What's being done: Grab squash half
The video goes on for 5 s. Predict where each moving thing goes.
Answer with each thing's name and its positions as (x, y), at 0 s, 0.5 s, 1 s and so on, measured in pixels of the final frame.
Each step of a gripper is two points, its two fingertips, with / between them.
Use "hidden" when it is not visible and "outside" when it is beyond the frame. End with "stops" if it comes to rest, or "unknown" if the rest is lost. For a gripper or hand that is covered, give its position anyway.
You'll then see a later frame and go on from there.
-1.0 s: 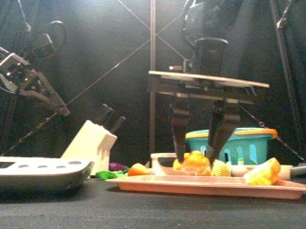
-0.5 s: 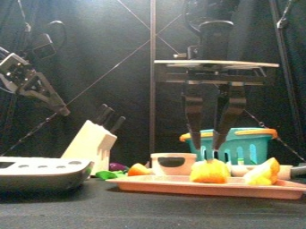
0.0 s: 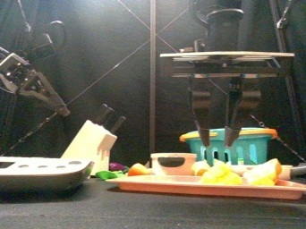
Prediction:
left gripper: (67, 113) (67, 113) (68, 111) (89, 93) (175, 104) (189, 122) (176, 124) (193, 151) (221, 155) (240, 164) (237, 174)
right gripper: (207, 147)/(228, 147) (186, 152)/(249, 157) (190, 124)/(240, 133) (221, 126)/(254, 138) (212, 109)/(231, 121) (237, 122)/(257, 130) (244, 126)/(265, 133) (248, 129)/(268, 138) (251, 132)/(270, 141) stops

